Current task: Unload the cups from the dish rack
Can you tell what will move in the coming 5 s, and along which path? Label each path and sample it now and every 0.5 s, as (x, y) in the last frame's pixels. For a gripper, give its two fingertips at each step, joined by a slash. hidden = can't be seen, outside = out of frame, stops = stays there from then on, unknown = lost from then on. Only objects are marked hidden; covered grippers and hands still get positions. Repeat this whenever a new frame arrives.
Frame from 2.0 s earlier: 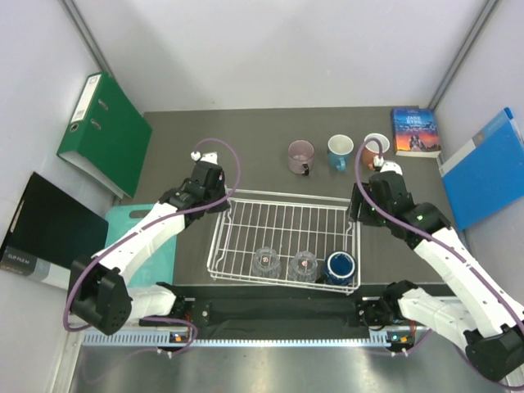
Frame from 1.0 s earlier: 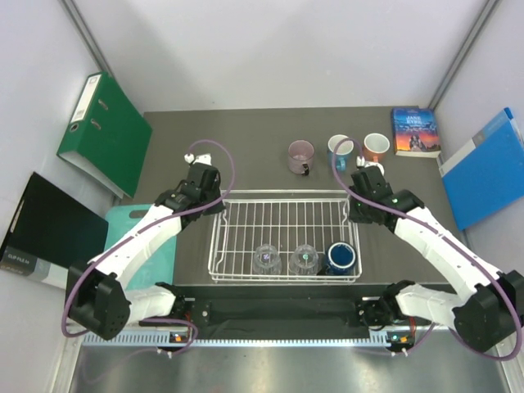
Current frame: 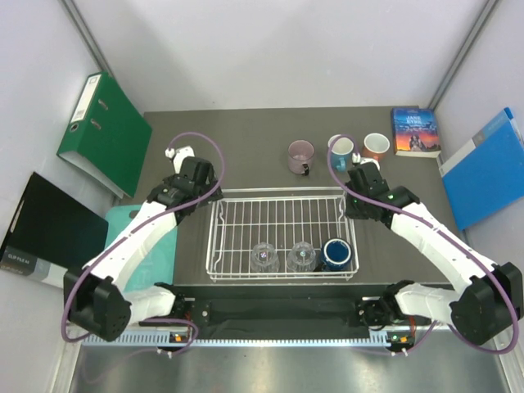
dark blue mug: (336, 255) (336, 255) (336, 255) (336, 255) (336, 255) (336, 255) (336, 255) (335, 253) (332, 251) (329, 249) (330, 226)
robot's left gripper: (187, 201)/(214, 192) (181, 186)/(210, 175) (273, 179)/(300, 191) (321, 223)/(340, 249) (324, 235)/(340, 262) (327, 240)/(343, 266) (331, 242)/(346, 267) (329, 232)/(346, 257) (326, 230)/(342, 253) (322, 229)/(339, 253) (319, 206)/(341, 229)
robot's right gripper: (349, 211)/(350, 211) (339, 188)/(364, 190) (345, 168)/(373, 171) (362, 152)/(392, 156) (361, 152)/(390, 157) (356, 154)/(385, 158) (353, 155)/(382, 160) (351, 159)/(380, 163) (352, 160)/(380, 164) (352, 160)/(381, 164) (357, 153)/(386, 159)

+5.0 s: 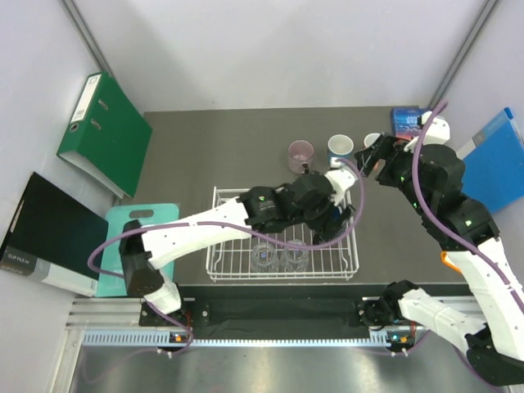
dark blue mug: (330, 224) (279, 168) (289, 169) (291, 171) (293, 170) (299, 166) (306, 162) (295, 150) (275, 147) (269, 157) (267, 162)
robot's left gripper: (318, 203)/(340, 226) (258, 163)/(279, 162) (275, 165)/(283, 160) (281, 167)/(285, 161) (285, 167)/(288, 161) (286, 167)/(288, 162) (262, 157)/(272, 146) (235, 178)/(250, 160) (214, 178)/(234, 161) (208, 180)/(229, 162) (210, 181)/(232, 164)
robot's right gripper: (358, 153)/(387, 159) (354, 162)/(381, 169) (317, 168)/(332, 170) (304, 164)/(308, 163) (298, 165)/(299, 166) (295, 166)/(295, 166) (302, 159)/(303, 159) (298, 142)/(299, 142) (264, 143)/(265, 143) (258, 158)/(259, 158) (258, 162)/(259, 162)

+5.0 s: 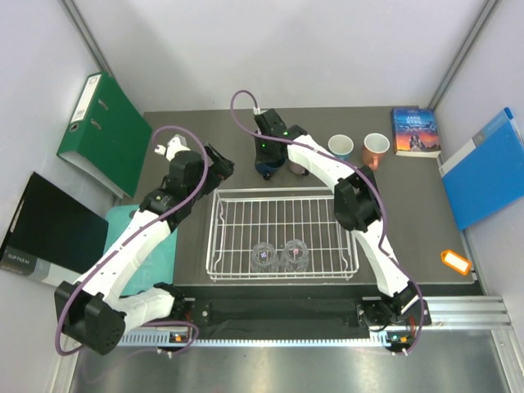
robot's left gripper: (210, 181)/(232, 164) (212, 184)/(233, 168) (211, 184)/(232, 168) (213, 188)/(238, 177) (246, 216)/(278, 218) (240, 243)/(271, 245) (252, 248)/(282, 249) (243, 246)/(274, 246) (244, 244)/(275, 245) (252, 246)/(283, 247) (245, 243)/(276, 244)
robot's right gripper: (258, 162)/(259, 162) (250, 160)/(261, 158) (242, 143)/(264, 141) (279, 151)/(305, 146) (312, 199)/(337, 194) (320, 200)/(346, 195) (319, 201)/(345, 196) stops

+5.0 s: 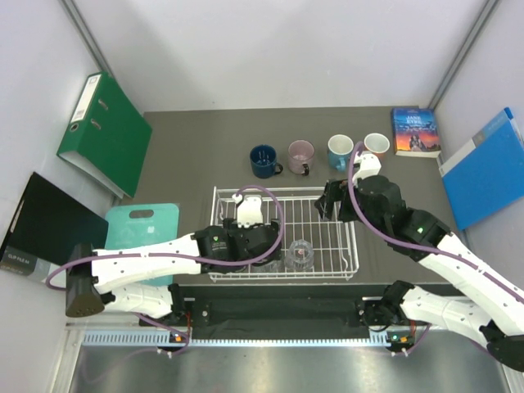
clear glass tumbler: (267, 257) (269, 257) (269, 257) (271, 236) (278, 195) (298, 199) (316, 193) (344, 183) (364, 182) (371, 192) (373, 199)
robot's left gripper: (245, 243)/(276, 244) (248, 246)/(279, 248) (257, 252)/(277, 254) (253, 225)/(277, 227) (268, 192)/(279, 188) (295, 193)/(295, 189) (298, 194)/(298, 190) (292, 190)/(301, 184) (257, 191)/(276, 177) (247, 200)/(271, 189) (243, 204)/(268, 194)
robot's right gripper: (317, 203)/(343, 198) (316, 202)/(342, 198) (315, 202)/(341, 198) (318, 200)/(344, 196) (317, 191)/(338, 186) (308, 201)/(320, 195) (292, 202)/(297, 200) (321, 195)/(322, 195) (380, 178)/(382, 178) (361, 191)/(363, 192) (359, 200)/(364, 202)

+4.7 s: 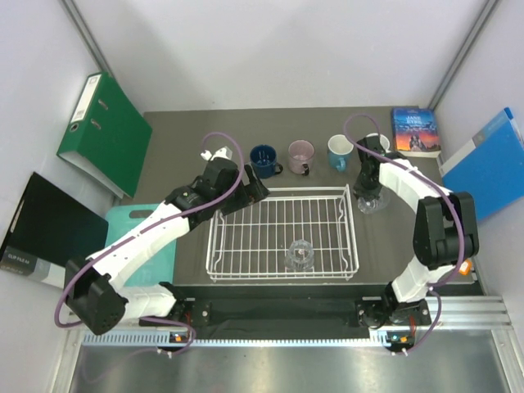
clear glass tumbler: (299, 255) (299, 255) (297, 253) (297, 253) (298, 252) (299, 250) (292, 208) (298, 195) (315, 193) (333, 187) (355, 189)
robot's left gripper: (243, 204)/(268, 193) (243, 204)/(268, 194) (245, 206)/(272, 200) (280, 236)/(310, 246) (285, 243)/(315, 254) (290, 245)/(311, 253) (263, 180)/(275, 176) (295, 195)/(300, 188) (300, 194)/(304, 188) (305, 186)/(309, 180) (263, 193)/(282, 180)
robot's right gripper: (361, 199)/(363, 200) (354, 193)/(372, 200) (360, 141)/(388, 154) (358, 173)/(387, 181) (353, 178)/(382, 184) (350, 181)/(379, 186) (344, 186)/(369, 190) (329, 188)/(346, 185) (311, 196)/(319, 194) (305, 196)/(306, 196) (358, 187)/(361, 188)

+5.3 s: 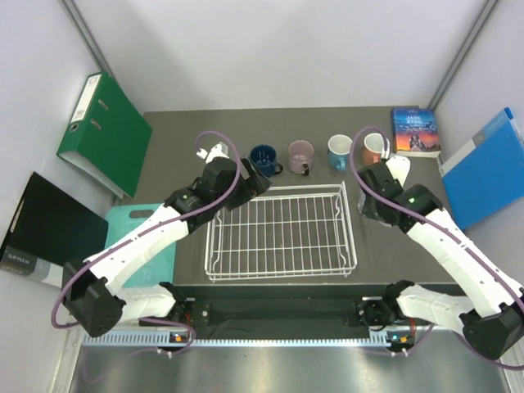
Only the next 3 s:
clear glass tumbler: (378, 210) (377, 223) (371, 228) (378, 230) (381, 233) (379, 235) (377, 237)
robot's left gripper: (248, 196)/(270, 183) (246, 204)/(270, 193) (243, 208)/(267, 197) stops
robot's right gripper: (373, 208)/(376, 209) (362, 232)/(365, 233) (359, 229)/(361, 229) (365, 227)/(367, 228) (372, 232)/(374, 233) (364, 233)/(369, 235) (365, 214)/(373, 218)

